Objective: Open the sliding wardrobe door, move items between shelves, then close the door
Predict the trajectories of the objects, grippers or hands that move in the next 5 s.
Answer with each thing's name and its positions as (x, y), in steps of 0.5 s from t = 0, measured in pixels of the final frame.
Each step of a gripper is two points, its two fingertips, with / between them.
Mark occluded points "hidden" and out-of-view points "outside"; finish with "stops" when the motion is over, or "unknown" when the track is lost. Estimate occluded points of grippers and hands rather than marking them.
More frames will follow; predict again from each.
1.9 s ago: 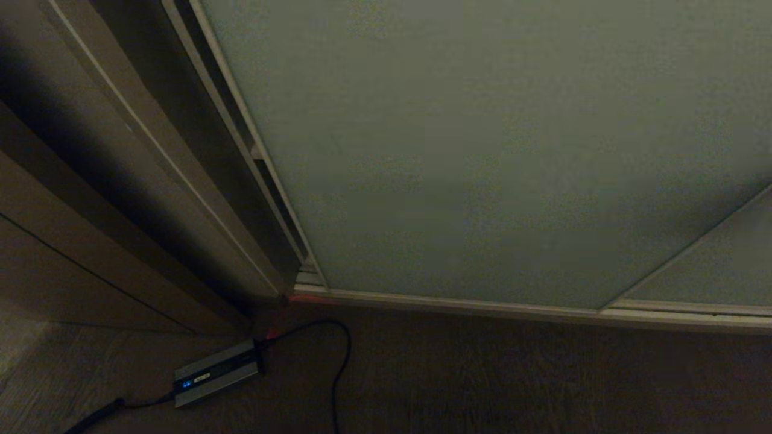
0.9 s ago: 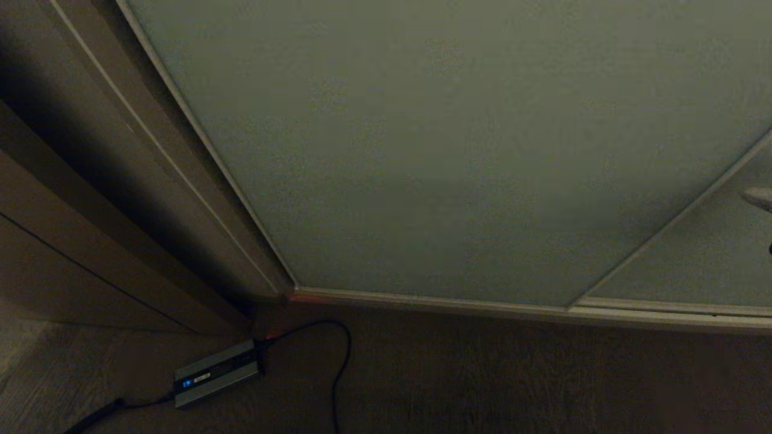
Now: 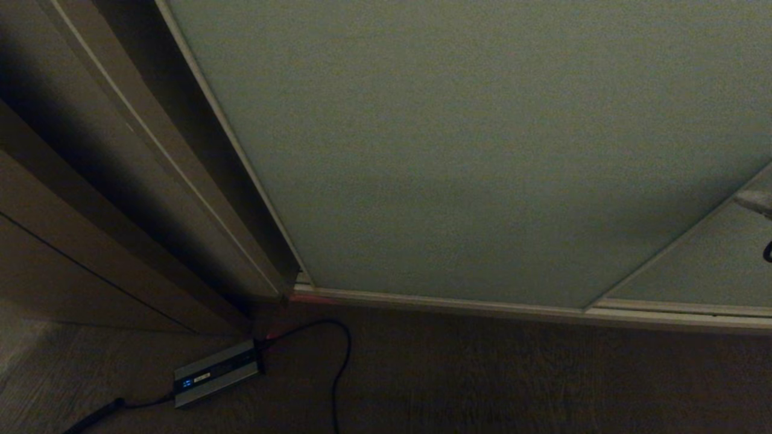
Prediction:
right gripper: (733, 199)/(739, 193) (744, 206)/(749, 200) (740, 212)/(745, 206) (719, 214)/(725, 208) (710, 216)/(717, 210) (734, 236)/(740, 230) (742, 270)/(746, 264) outside outside outside outside

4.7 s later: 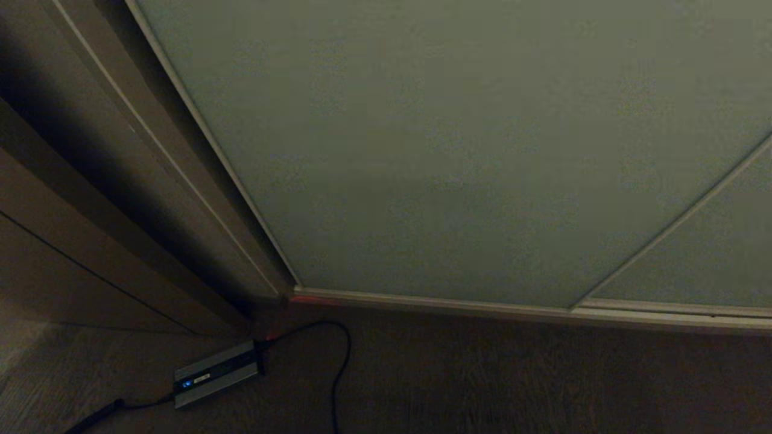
pale green sliding wardrobe door: (476, 130) (476, 130) (476, 130) (476, 130) (476, 130) (476, 130) (476, 130) (476, 130) (477, 131) (484, 133) (513, 139)
left gripper: outside outside outside outside outside outside outside outside (127, 2)/(120, 0) (145, 3)/(138, 0) (198, 12)/(193, 5)

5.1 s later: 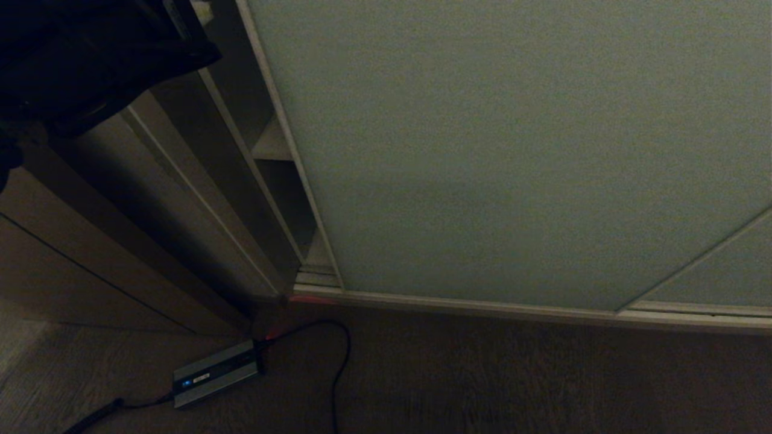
pale green sliding wardrobe door: (521, 141) (552, 148) (577, 153) (595, 157) (609, 160) (617, 163) (622, 164) (624, 164) (625, 165) (637, 169) (656, 176)
left gripper: (212, 14)/(207, 6) (124, 43)/(119, 32) (57, 98)/(51, 87) outside (45, 151)/(40, 141) (275, 35)/(270, 25) (415, 66)/(409, 57) (487, 95)/(482, 87) (496, 113)/(491, 105) (517, 129)/(512, 121) (507, 78)/(502, 70)

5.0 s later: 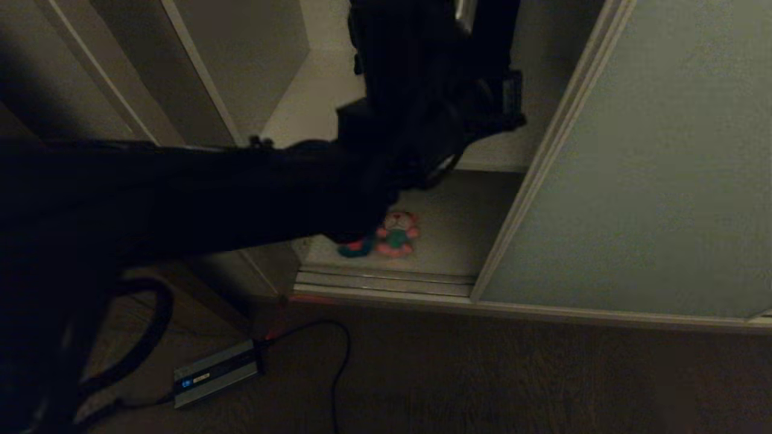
pale green sliding wardrobe door: (656, 176) (671, 184) (684, 190) (689, 198) (694, 206) (697, 211) (698, 216) (698, 221) (698, 220) (702, 211) (706, 210)
blue plush koala with pink belly: (356, 234) (356, 234) (356, 234) (356, 234) (356, 234) (356, 234) (354, 223) (352, 203) (349, 182) (344, 158) (339, 134)
left gripper: (507, 78)/(502, 70) (318, 87)/(312, 79) (93, 328)/(88, 318) outside outside outside outside outside outside outside outside

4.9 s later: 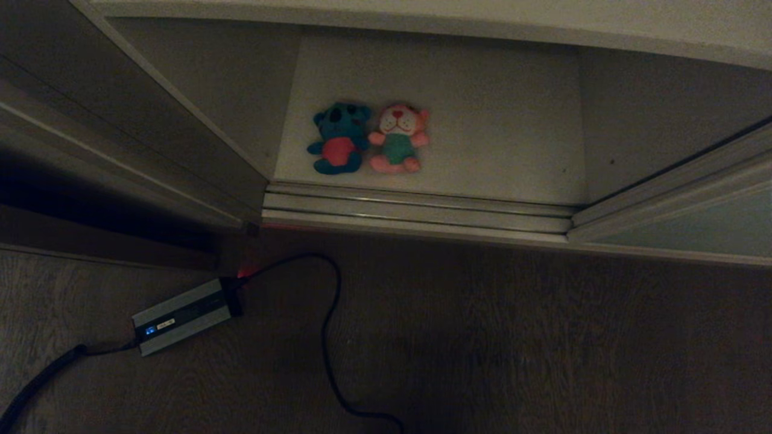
blue plush koala with pink belly: (340, 139) (336, 123) (332, 107) (328, 93) stops
left gripper: outside outside outside outside outside (131, 393)/(128, 383) (253, 282)/(247, 274) (313, 219)/(308, 213) (332, 164)/(303, 160) (348, 134)/(290, 128) (350, 126)/(292, 120)

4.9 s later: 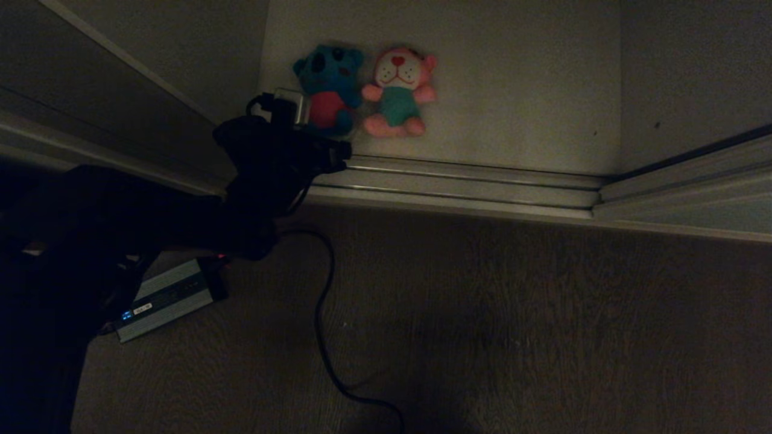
blue plush koala with pink belly: (327, 92) (322, 88) (305, 92) (295, 81) (287, 72) (296, 86) (299, 101) (286, 105) (261, 125) (227, 154) (235, 169)
left gripper: (352, 127)/(291, 121) (339, 125)/(297, 115) (322, 117)/(300, 107) (310, 103)/(291, 93) (302, 100)/(281, 85) (308, 112)/(287, 96) (311, 128)/(288, 112) (297, 136)/(272, 117) (277, 163)/(249, 140) (257, 203)/(226, 170) (258, 225)/(230, 190)

